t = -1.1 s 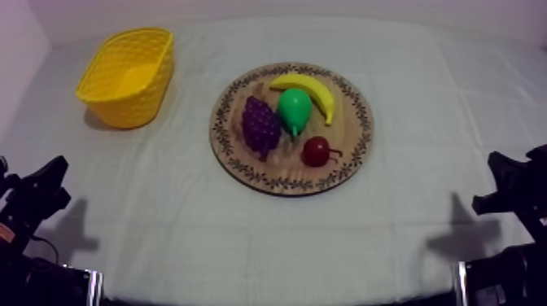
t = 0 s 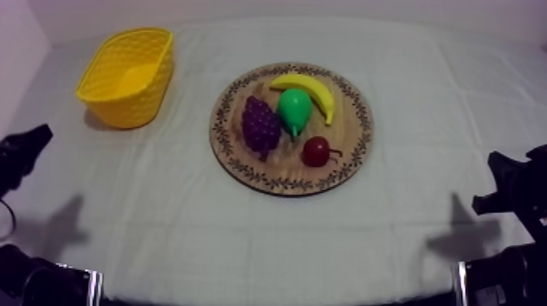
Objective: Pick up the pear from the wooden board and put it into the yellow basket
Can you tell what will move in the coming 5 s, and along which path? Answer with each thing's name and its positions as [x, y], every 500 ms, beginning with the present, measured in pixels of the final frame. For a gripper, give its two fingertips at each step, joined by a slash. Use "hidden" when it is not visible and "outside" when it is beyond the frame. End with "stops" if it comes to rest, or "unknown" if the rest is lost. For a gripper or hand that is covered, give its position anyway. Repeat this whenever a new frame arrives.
green pear: [295, 109] [295, 109] [295, 109] [295, 109] [295, 109] [295, 109] [290, 100] [284, 90] [267, 81] [199, 74] [131, 67]
robot's left gripper: [50, 133]/[50, 133] [80, 49]/[80, 49] [187, 72]/[189, 72] [213, 88]/[259, 87] [217, 87]/[284, 85] [245, 85]/[305, 87] [265, 102]/[314, 109] [274, 108]/[308, 114] [243, 73]/[279, 75] [133, 35]/[168, 28] [109, 71]/[138, 64]

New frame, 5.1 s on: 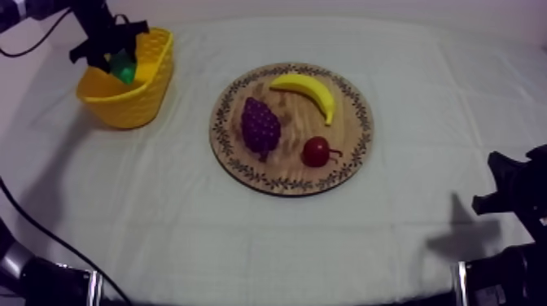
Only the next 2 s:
green pear: [122, 66] [125, 82] [120, 89] stops
robot's left gripper: [111, 75]/[139, 68] [111, 82]/[141, 74] [112, 68]/[116, 67] [67, 92]/[69, 92] [48, 146]/[48, 146]

